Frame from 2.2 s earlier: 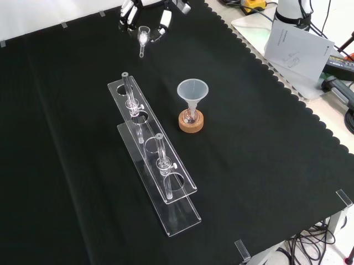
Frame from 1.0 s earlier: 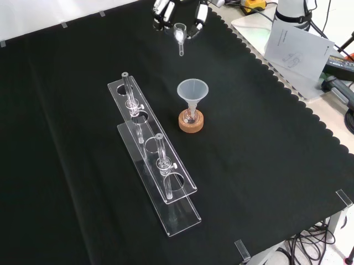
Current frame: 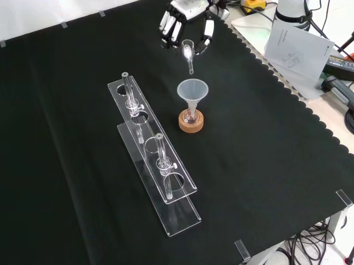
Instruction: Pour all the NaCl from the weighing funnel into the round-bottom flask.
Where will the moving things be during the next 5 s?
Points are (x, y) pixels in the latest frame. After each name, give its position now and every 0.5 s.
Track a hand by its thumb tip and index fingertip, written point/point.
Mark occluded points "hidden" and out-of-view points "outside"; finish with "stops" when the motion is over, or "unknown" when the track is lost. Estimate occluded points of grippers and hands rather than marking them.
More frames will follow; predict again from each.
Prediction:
glass weighing funnel: (189, 54) (188, 56) (187, 58) (187, 60) stops
white NaCl powder: (188, 52) (187, 55) (187, 57) (187, 59) (188, 60) (188, 62) (188, 63) (189, 66) (190, 74) (191, 119) (191, 120)
five-fingered robot hand: (196, 53)/(178, 50) (195, 55)/(178, 53) (195, 57)/(178, 55) (195, 59)/(178, 57) stops

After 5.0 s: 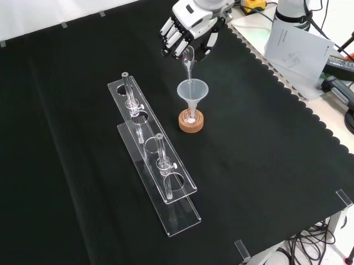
glass weighing funnel: (189, 61) (189, 61) (189, 61) (190, 61) (190, 61) (190, 62) (191, 62) (192, 62) (190, 60) (187, 58) (184, 56)
five-fingered robot hand: (196, 59)/(179, 59) (195, 59)/(179, 59) (196, 59)/(179, 59) (197, 58)/(180, 59) (197, 58)/(180, 58) (197, 59)/(181, 60) (198, 59)/(182, 59) (199, 59)/(182, 59) (197, 58)/(180, 57) (194, 56)/(177, 54) (192, 54)/(174, 51)

